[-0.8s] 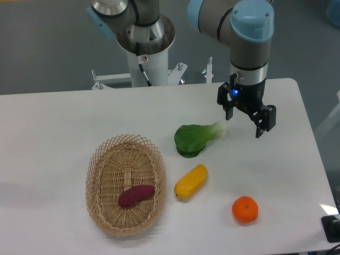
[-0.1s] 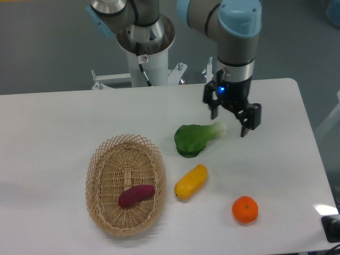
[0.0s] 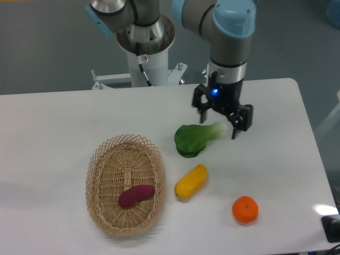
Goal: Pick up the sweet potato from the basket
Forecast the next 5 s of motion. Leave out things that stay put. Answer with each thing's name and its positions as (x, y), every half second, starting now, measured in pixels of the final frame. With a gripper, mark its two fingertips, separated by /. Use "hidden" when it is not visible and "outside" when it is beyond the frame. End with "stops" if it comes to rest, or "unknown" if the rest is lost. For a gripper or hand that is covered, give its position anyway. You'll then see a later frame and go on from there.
purple sweet potato: (136, 196) (136, 196) (136, 196) (136, 196) (136, 196) (136, 196) (136, 197) (135, 199) (146, 197) (181, 178) (223, 153)
gripper: (233, 135)/(205, 120) (192, 162)/(159, 153) (164, 181)/(136, 165) (144, 193)/(121, 174) (145, 197)/(122, 179) (147, 199)/(125, 181) (143, 197)/(133, 189) (142, 197)/(136, 192) (152, 196)/(145, 192) (187, 178)/(179, 174) (232, 149)/(223, 144)

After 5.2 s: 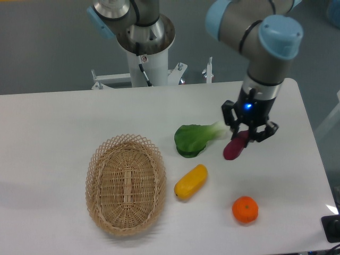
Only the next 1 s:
purple sweet potato: (236, 145) (257, 137) (264, 134)
gripper: (244, 143)/(236, 139) (265, 136)/(257, 132) (272, 132)/(264, 128)

